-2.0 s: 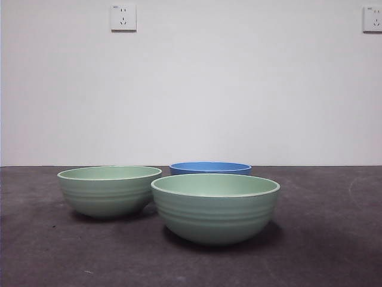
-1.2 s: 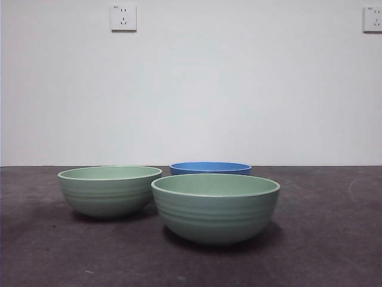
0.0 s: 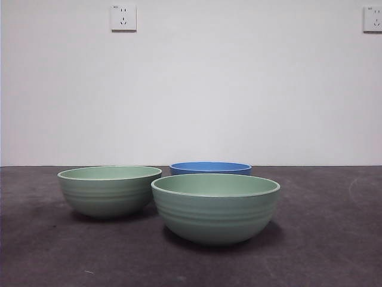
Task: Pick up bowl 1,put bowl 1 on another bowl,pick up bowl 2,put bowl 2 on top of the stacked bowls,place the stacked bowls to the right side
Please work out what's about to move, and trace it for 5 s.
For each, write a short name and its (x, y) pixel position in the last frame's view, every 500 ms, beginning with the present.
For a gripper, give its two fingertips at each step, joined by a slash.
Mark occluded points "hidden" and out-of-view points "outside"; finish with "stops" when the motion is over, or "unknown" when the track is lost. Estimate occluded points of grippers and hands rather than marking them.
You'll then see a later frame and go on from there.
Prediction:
green ribbed bowl: (215, 209) (215, 209) (215, 209) (215, 209) (215, 209) (213, 146) (198, 57) (208, 126) (213, 163) (208, 171) (208, 171)
right black gripper: outside outside (270, 109)/(328, 144) (248, 151)/(296, 175) (251, 194)/(276, 194) (257, 136)/(269, 140) (235, 55)/(244, 59) (239, 120)/(246, 123) (242, 156)/(248, 157) (228, 161)/(250, 165) (242, 85)/(267, 91)

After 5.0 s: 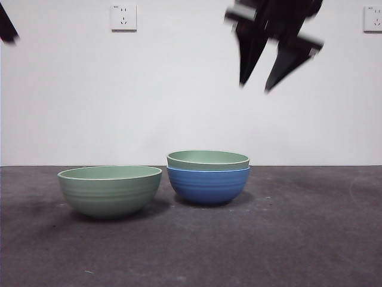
green ribbed bowl: (110, 191) (110, 191) (110, 191) (106, 187) (132, 114) (183, 70) (202, 122) (210, 150) (209, 158) stops
left black gripper: outside (40, 148)/(87, 140) (61, 184)/(95, 179) (69, 179)/(76, 179) (94, 106)/(100, 105) (145, 65)/(151, 63) (167, 115)/(173, 116) (177, 143)/(182, 144) (170, 143)/(188, 142) (145, 70)/(173, 63) outside
right black gripper: (242, 85)/(267, 91) outside outside outside outside outside outside outside outside outside (233, 68)/(279, 82)

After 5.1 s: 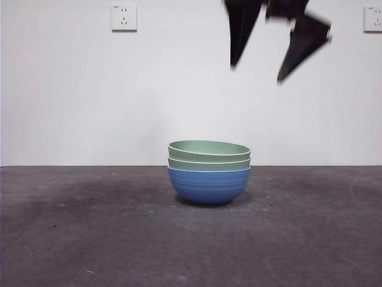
green ribbed bowl: (208, 171) (208, 171) (207, 171) (205, 167) (238, 148) (295, 138) (308, 162) (314, 171) stops
green ribbed bowl: (208, 160) (208, 160) (207, 160) (206, 155) (239, 137) (295, 130) (308, 153) (314, 162) stops
blue ribbed bowl: (208, 184) (208, 184) (207, 184) (205, 180) (238, 161) (294, 151) (308, 175) (314, 184) stops
right black gripper: (233, 68)/(279, 82) (221, 148)/(262, 158) (230, 165)/(259, 176) (235, 161)/(246, 168) (268, 141)/(279, 147) (325, 131)/(336, 137) (339, 154)/(352, 159) (341, 163)/(359, 172) (341, 123)/(369, 136) (350, 66)/(381, 78) outside

